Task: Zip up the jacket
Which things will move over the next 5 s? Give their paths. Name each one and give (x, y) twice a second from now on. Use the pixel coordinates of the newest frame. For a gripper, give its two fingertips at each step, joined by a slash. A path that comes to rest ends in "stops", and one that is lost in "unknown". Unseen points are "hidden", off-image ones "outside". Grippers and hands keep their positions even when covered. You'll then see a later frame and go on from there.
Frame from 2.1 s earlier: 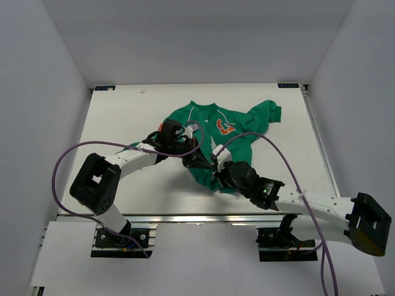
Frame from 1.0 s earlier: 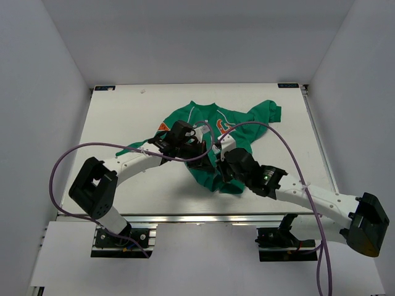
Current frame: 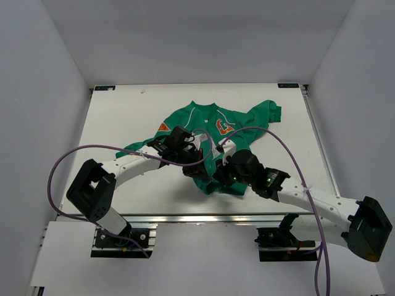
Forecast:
robot's right gripper: (213, 175)/(215, 174) (209, 178)/(214, 174) (211, 185)/(218, 178) (209, 183)/(212, 181) (211, 183)/(214, 180) (211, 179)/(214, 177) (207, 183)/(209, 181) (205, 181)/(206, 179) (207, 176)/(207, 176) (210, 173)/(215, 169) (210, 178)/(215, 172)

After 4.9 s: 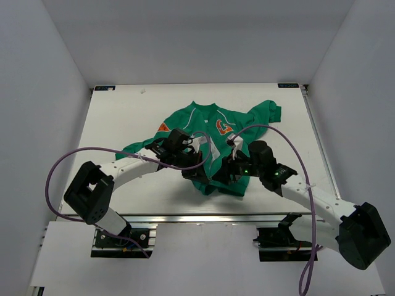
robot's left gripper: (209, 183)/(209, 183) (211, 182)/(211, 182) (211, 182)/(211, 182) (210, 183)/(210, 183) (210, 183)/(210, 183) (210, 183)/(210, 183) (210, 183)/(210, 183) (210, 182)/(210, 182) (209, 181)/(209, 181) (208, 181)/(208, 181) (201, 192)/(201, 192)
robot's right gripper: (212, 177)/(217, 172) (210, 180)/(214, 174) (212, 182)/(214, 178) (213, 179)/(213, 179) (214, 179)/(215, 179) (213, 182)/(214, 181) (211, 181)/(212, 180) (211, 180)/(211, 180) (215, 174)/(215, 174) (215, 164)/(215, 164) (217, 139)/(217, 139)

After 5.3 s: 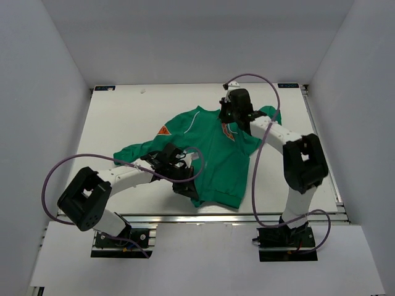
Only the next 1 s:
robot's left gripper: (198, 199)/(198, 199) (198, 193)/(198, 193) (185, 197)/(202, 197)
robot's right gripper: (221, 115)/(221, 115) (214, 106)/(214, 106) (235, 83)/(251, 83)

